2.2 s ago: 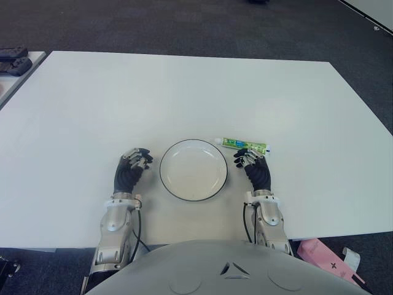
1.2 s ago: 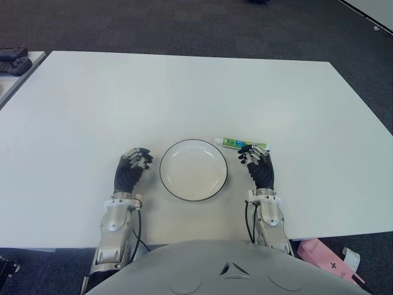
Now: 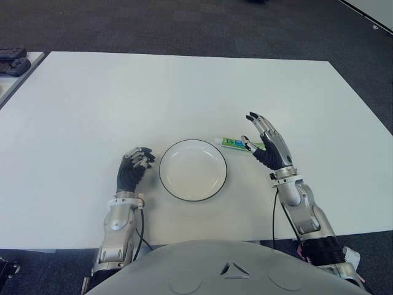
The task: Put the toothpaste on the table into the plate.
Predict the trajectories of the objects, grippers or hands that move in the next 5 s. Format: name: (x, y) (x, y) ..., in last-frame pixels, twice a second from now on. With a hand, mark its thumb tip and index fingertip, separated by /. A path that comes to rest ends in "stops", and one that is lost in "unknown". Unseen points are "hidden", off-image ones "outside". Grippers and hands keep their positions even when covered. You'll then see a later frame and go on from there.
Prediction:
green toothpaste tube: (243, 145) (243, 145) (243, 145) (243, 145) (243, 145) (243, 145) (245, 143) (248, 139) (252, 137) (252, 135) (249, 129)
right robot hand: (242, 136)/(249, 112) (238, 133)/(243, 111) (235, 139)/(235, 120) (235, 151)/(227, 132) (235, 151)/(227, 130) (236, 151)/(228, 131) (238, 149)/(230, 131) (242, 144)/(234, 132) (247, 139)/(238, 132) (248, 137)/(239, 132) (246, 131)/(238, 125)

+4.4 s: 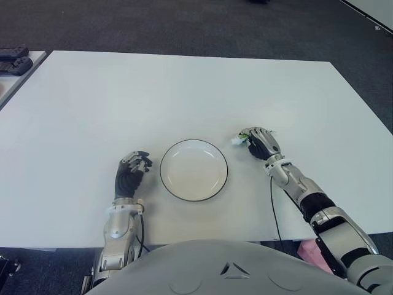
green toothpaste tube: (252, 136) (250, 130) (247, 124) (245, 119) (224, 130) (212, 149) (205, 157) (202, 159) (198, 161) (197, 163) (197, 165)
right robot hand: (248, 138)/(239, 133) (247, 132)/(238, 126) (245, 127)/(237, 119) (244, 121)/(236, 111) (234, 116)/(222, 108) (215, 130)/(201, 124) (205, 146)/(191, 143) (203, 152)/(189, 150) (202, 159)/(186, 156) (203, 157)/(190, 155) (204, 156)/(195, 151)

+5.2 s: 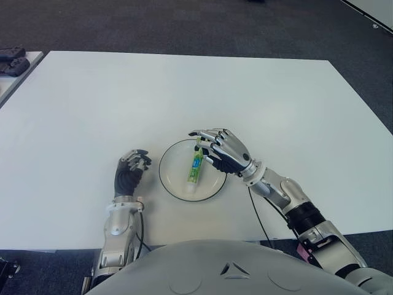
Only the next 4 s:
right robot hand: (204, 156)/(196, 149) (201, 159)/(193, 136) (209, 160)/(207, 130) (214, 157)/(221, 125) (219, 149)/(225, 125) (227, 143)/(229, 124) (228, 145)/(231, 132) (232, 148)/(234, 139) (238, 152)/(238, 143)

